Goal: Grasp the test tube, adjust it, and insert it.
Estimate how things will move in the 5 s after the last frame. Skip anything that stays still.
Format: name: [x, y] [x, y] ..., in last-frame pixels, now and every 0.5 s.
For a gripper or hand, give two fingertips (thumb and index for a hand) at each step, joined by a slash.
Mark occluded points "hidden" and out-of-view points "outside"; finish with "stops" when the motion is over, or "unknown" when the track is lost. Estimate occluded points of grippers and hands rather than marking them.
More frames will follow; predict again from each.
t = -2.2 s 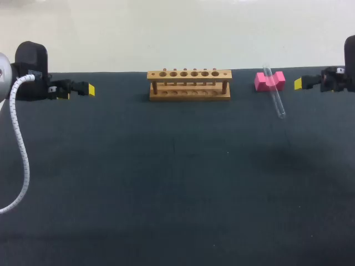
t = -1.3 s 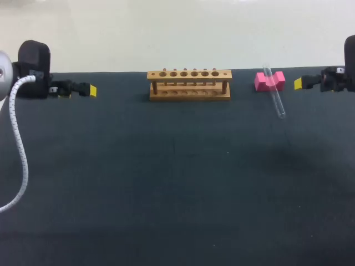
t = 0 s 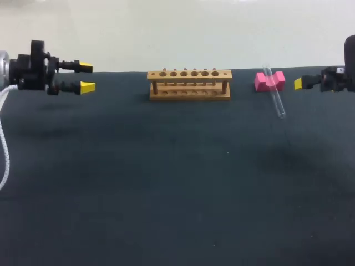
robot's left gripper: [93, 70]/[94, 87] [96, 67]/[96, 83] [103, 66]/[105, 83] stops
robot's right gripper: [296, 87]/[320, 89] [296, 87]/[320, 89] [296, 87]/[320, 89] [296, 87]/[320, 89] [296, 85]/[321, 86] [279, 82]/[306, 79] [277, 79]/[305, 75] [276, 71]/[306, 70] [271, 69]/[302, 69] [268, 76]/[299, 74] [263, 85]/[294, 83]

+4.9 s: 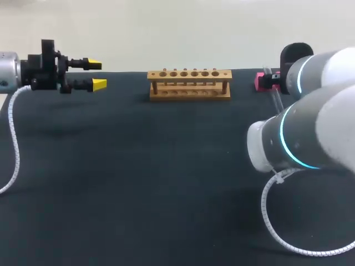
clear glass test tube: [274, 91] [274, 91] [274, 91] [274, 91] [274, 91] [273, 92] [273, 90] [265, 85] [250, 78] [232, 75] [214, 78]
robot's right gripper: [264, 83]/[295, 81] [258, 88]/[288, 86] [262, 91]/[291, 88] [260, 94]/[288, 91] [259, 94]/[285, 91] [267, 93]/[275, 93] [269, 92]/[275, 91] [268, 82]/[275, 83] [252, 74]/[259, 74] [229, 76]/[236, 77] [210, 83]/[217, 84]

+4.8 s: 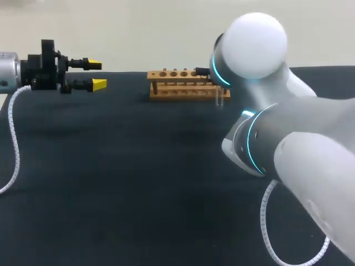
clear glass test tube: [219, 76] [207, 82] [208, 82] [208, 82] [209, 84] [209, 88] [210, 85] [212, 78] [214, 69] [220, 70] [221, 71]
robot's right gripper: [216, 80]/[224, 81] [204, 87]/[212, 88] [203, 88]/[210, 89] [204, 88]/[211, 89] [205, 89]/[212, 90] [204, 91]/[211, 92] [204, 92]/[211, 93] [208, 83]/[215, 84] [210, 75]/[217, 76] [215, 75]/[222, 76] [216, 75]/[224, 76]

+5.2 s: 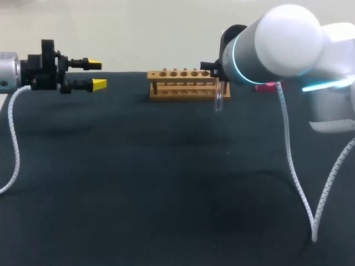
clear glass test tube: [221, 71] [221, 72] [221, 72] [222, 73] [221, 73] [221, 73] [212, 77] [204, 78] [202, 79] [201, 80] [201, 86]
human hand: outside outside [236, 42]/[227, 33] [230, 46]/[222, 38] [229, 48]/[219, 41] outside outside outside outside outside outside
robot's right gripper: [217, 75]/[224, 76] [216, 75]/[224, 76] [216, 76]/[224, 76] [216, 76]/[224, 77] [216, 76]/[224, 76] [216, 76]/[224, 76] [209, 82]/[216, 82] [199, 84]/[206, 84] [199, 86]/[206, 86] [198, 88]/[205, 88] [197, 92]/[204, 92]

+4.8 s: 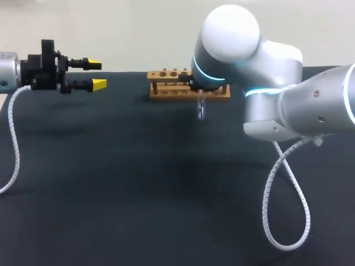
clear glass test tube: [201, 84] [201, 88] [199, 81] [201, 72] [204, 67] [207, 69] [207, 70] [207, 68] [206, 58] [204, 47] [204, 40]
robot's right gripper: [198, 90]/[205, 91] [197, 94]/[204, 94] [195, 88]/[202, 89] [194, 78]/[202, 79] [200, 74]/[208, 75] [202, 74]/[210, 75] [202, 74]/[210, 75] [202, 74]/[210, 75] [203, 60]/[210, 60] [201, 42]/[209, 43] [198, 35]/[206, 36]

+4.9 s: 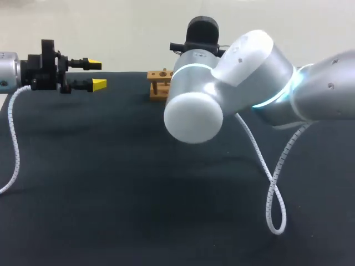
clear glass test tube: [204, 40] [206, 40] [209, 40] [209, 45] [208, 51] [208, 56] [207, 60] [206, 62] [205, 63] stops
robot's right gripper: [198, 36]/[206, 37] [203, 39]/[210, 40] [206, 42]/[213, 43] [207, 43]/[214, 44] [206, 48]/[213, 49] [205, 55]/[212, 57] [204, 62]/[211, 63] [203, 62]/[213, 64] [203, 61]/[211, 63] [198, 61]/[216, 65] [187, 67]/[217, 68]

